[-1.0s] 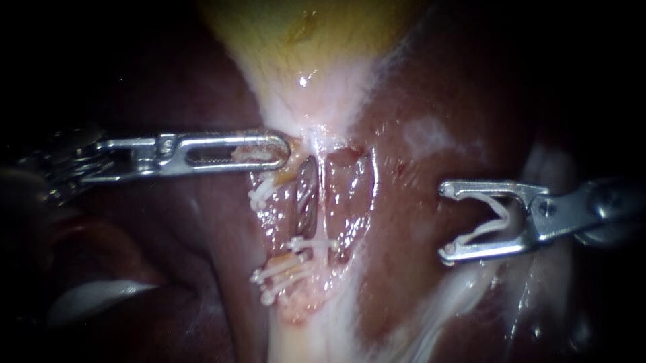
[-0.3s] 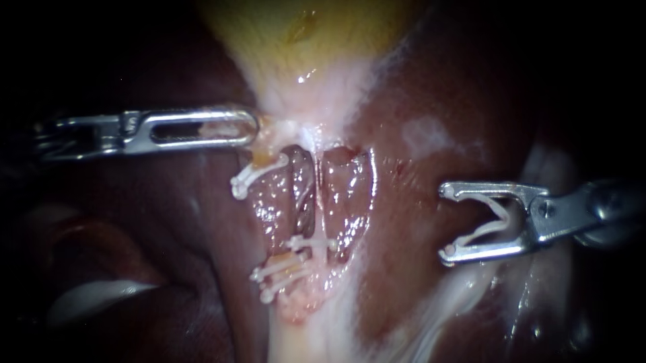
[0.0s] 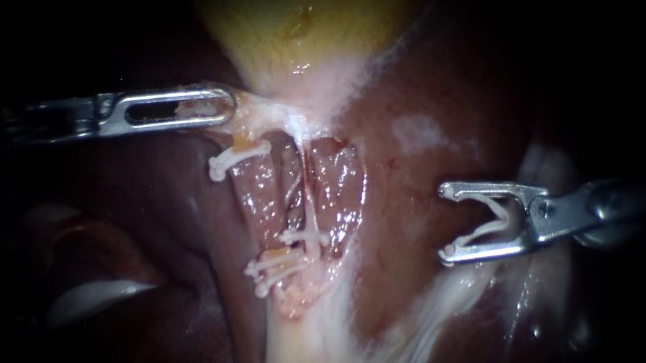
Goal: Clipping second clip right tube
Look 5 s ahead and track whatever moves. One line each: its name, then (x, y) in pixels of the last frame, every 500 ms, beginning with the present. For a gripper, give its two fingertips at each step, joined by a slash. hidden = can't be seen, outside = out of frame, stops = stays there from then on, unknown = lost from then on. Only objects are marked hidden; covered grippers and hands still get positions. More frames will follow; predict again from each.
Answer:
white surgical clip: (477, 221) (458, 218) (395, 219) (351, 216) (327, 219) (323, 222) (333, 222) (338, 222) (332, 218) (317, 215) (305, 229)
right gripper: (440, 189)/(441, 258) (422, 186)/(420, 254) (362, 192)/(357, 248) (328, 193)/(316, 243) (304, 199)/(292, 246) (301, 203)/(288, 247) (309, 203)/(298, 249) (314, 204)/(302, 250) (309, 199)/(297, 243) (291, 198)/(283, 239) (277, 214)/(273, 255)

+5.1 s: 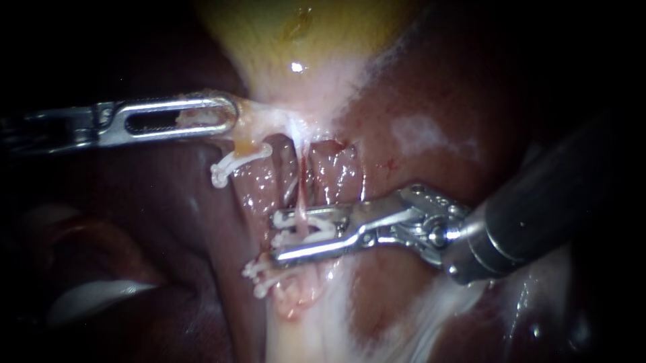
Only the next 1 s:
right gripper: (275, 217)/(272, 258) (260, 221)/(256, 251) (262, 227)/(260, 240)

